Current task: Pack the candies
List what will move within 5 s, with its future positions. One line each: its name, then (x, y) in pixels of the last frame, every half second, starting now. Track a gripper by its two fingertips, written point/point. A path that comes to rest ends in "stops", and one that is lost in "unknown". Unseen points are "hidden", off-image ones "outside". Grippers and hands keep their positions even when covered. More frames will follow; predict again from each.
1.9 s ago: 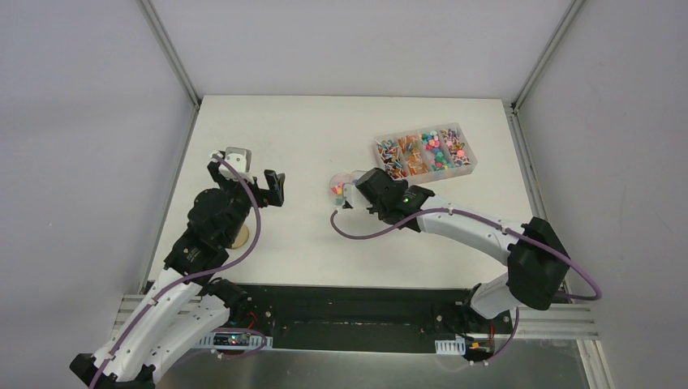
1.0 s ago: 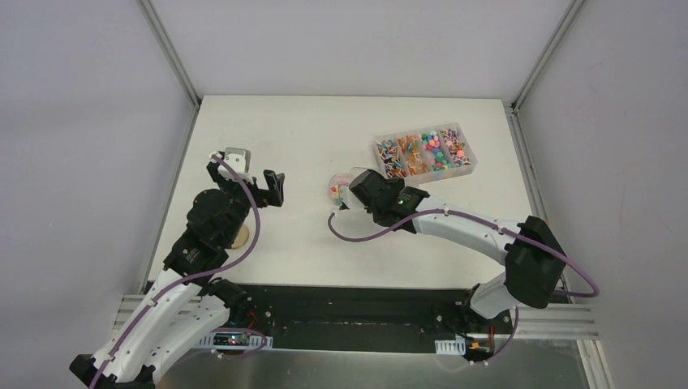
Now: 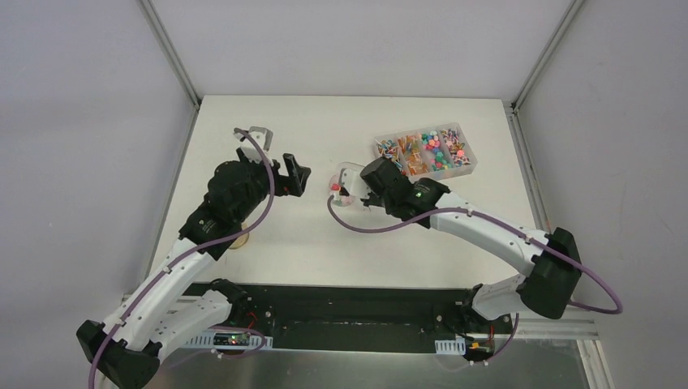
clear plastic scoop: (354, 177) (345, 178) (342, 178) (349, 181) (350, 183) (393, 158) (433, 152) (438, 156) stops
robot's left gripper: (280, 161)/(309, 167) (304, 169)/(328, 172) (312, 173)/(330, 176) (318, 175)/(332, 178) (321, 180)/(333, 182) (303, 173)/(331, 179) (290, 170)/(319, 179) stops
robot's right gripper: (390, 189)/(392, 182) (376, 194)/(378, 187) (373, 196)/(376, 189) (375, 193)/(379, 186) (373, 196)/(376, 189) (400, 164)/(405, 159) (443, 156)/(449, 152) (446, 153)/(451, 149) (446, 159)/(452, 155) (444, 160)/(449, 156) (443, 164)/(449, 160)

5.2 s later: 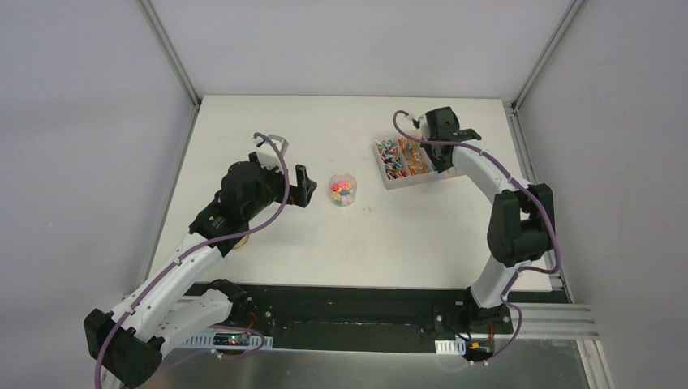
clear plastic scoop: (439, 159) (437, 156) (435, 152) (434, 149) (434, 146) (431, 146) (412, 153) (376, 167) (363, 177) (364, 179) (346, 184)
robot's left gripper: (286, 172)/(316, 182) (286, 172)/(316, 182) (286, 172)/(316, 182) (286, 172)/(316, 182) (286, 172)/(316, 182) (283, 171)/(313, 180) (275, 169)/(306, 177) (270, 167)/(302, 174) (270, 167)/(302, 174) (270, 167)/(302, 174) (288, 175)/(316, 182)
robot's right gripper: (444, 167)/(449, 163) (445, 170)/(450, 167) (446, 172)/(452, 169) (451, 174)/(457, 172) (455, 176)/(462, 174) (452, 170)/(459, 168) (428, 172)/(434, 167) (395, 184)/(399, 177) (382, 193)/(384, 186) (385, 191)/(386, 184) (374, 197)/(376, 190)

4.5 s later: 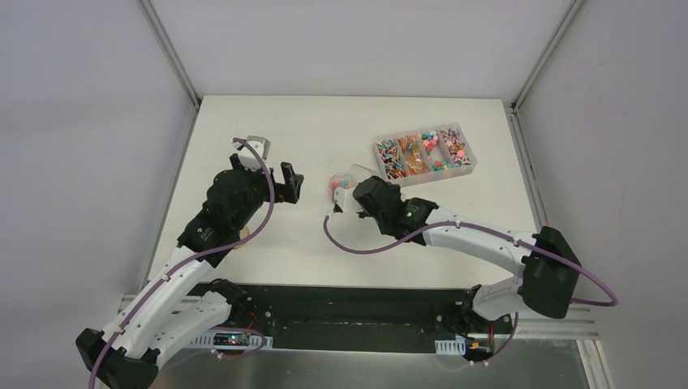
clear plastic scoop: (364, 179) (345, 184) (338, 166) (346, 165) (348, 176) (353, 181) (362, 176) (412, 151) (436, 155) stops
robot's left gripper: (270, 167)/(302, 174) (290, 175)/(317, 183) (312, 186)/(331, 192) (305, 172)/(326, 178) (312, 166)/(331, 170) (317, 172)/(334, 176) (313, 172)/(335, 176) (299, 169)/(326, 179) (293, 175)/(321, 185) stops
robot's right gripper: (385, 191)/(386, 184) (374, 197)/(376, 190) (367, 185)/(370, 178) (376, 184)/(379, 177) (376, 192)/(379, 185) (377, 192)/(380, 185) (383, 188)/(387, 182) (431, 154)/(437, 150) (449, 159)/(455, 155) (445, 160)/(451, 157) (442, 166)/(448, 163)

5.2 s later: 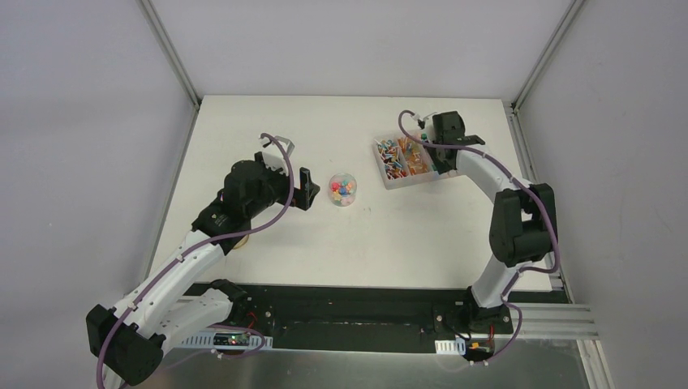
clear plastic scoop: (436, 155) (434, 146) (436, 144) (436, 138) (421, 136) (382, 157) (364, 171) (360, 175) (352, 179) (342, 184) (338, 197)
robot's left gripper: (290, 174)/(319, 185) (290, 173)/(319, 185) (290, 173)/(319, 185) (284, 171)/(314, 182) (277, 169)/(309, 179) (264, 165)/(298, 172) (261, 166)/(295, 172) (261, 166)/(295, 172) (260, 166)/(294, 172) (277, 170)/(306, 180) (314, 187)/(324, 214)
robot's right gripper: (443, 167)/(449, 164) (446, 173)/(452, 172) (446, 175)/(452, 173) (448, 162)/(454, 160) (443, 158)/(449, 154) (408, 176)/(412, 170) (394, 184)/(396, 177) (387, 184)/(387, 177) (389, 183)/(389, 176) (376, 196)/(378, 188) (365, 217)/(368, 210)

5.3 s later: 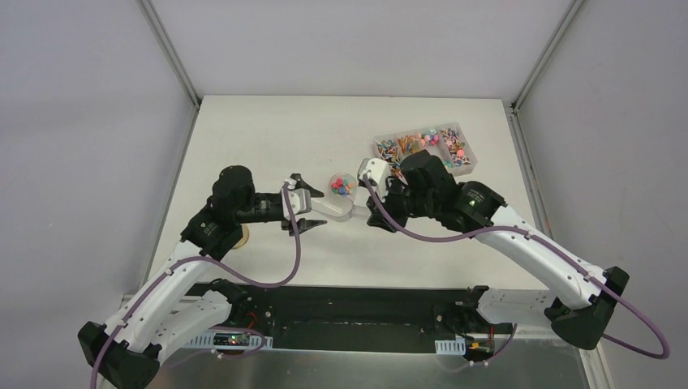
clear plastic scoop: (338, 208) (348, 200) (352, 199) (354, 197) (369, 177) (402, 157) (427, 158) (429, 159) (427, 159) (424, 160) (415, 161)
robot's left gripper: (325, 195)/(328, 219) (336, 200)/(336, 213) (339, 208)/(339, 209) (342, 204)/(342, 205) (329, 178)/(336, 213) (306, 176)/(327, 202) (288, 181)/(316, 197) (281, 178)/(310, 193) stops
robot's right gripper: (369, 221)/(371, 214) (376, 212)/(379, 205) (378, 206)/(380, 200) (380, 198)/(381, 192) (388, 183)/(391, 178) (415, 156)/(420, 152) (435, 162)/(441, 158) (434, 163)/(439, 159) (432, 164)/(438, 160) (431, 159)/(436, 155) (420, 158)/(425, 154)

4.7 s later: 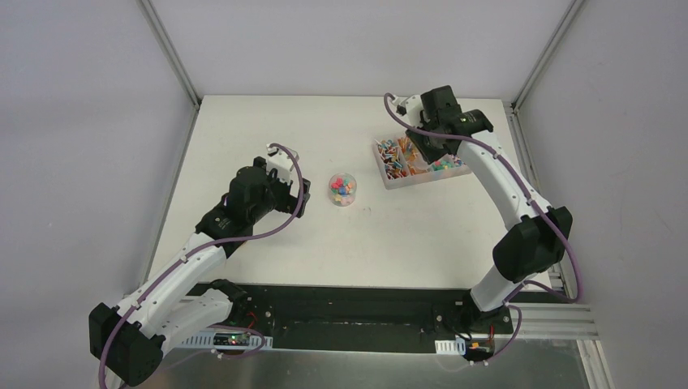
clear plastic scoop: (423, 160) (408, 162) (400, 164) (395, 162) (392, 160) (392, 162) (396, 167) (401, 170) (405, 172) (409, 175) (404, 179)
robot's left gripper: (280, 178)/(309, 193) (280, 178)/(309, 193) (278, 177)/(308, 191) (277, 177)/(307, 191) (277, 177)/(307, 191) (277, 177)/(307, 191) (277, 177)/(307, 191) (277, 177)/(307, 191) (277, 177)/(307, 191) (275, 176)/(306, 190) (256, 170)/(290, 180)
robot's right gripper: (427, 157)/(432, 153) (413, 162)/(419, 158) (400, 169)/(405, 164) (403, 175)/(408, 171) (405, 182)/(410, 178) (406, 187)/(411, 184) (408, 191)/(414, 187) (410, 188)/(416, 185) (412, 188)/(418, 185) (413, 188)/(419, 185) (404, 190)/(409, 186)

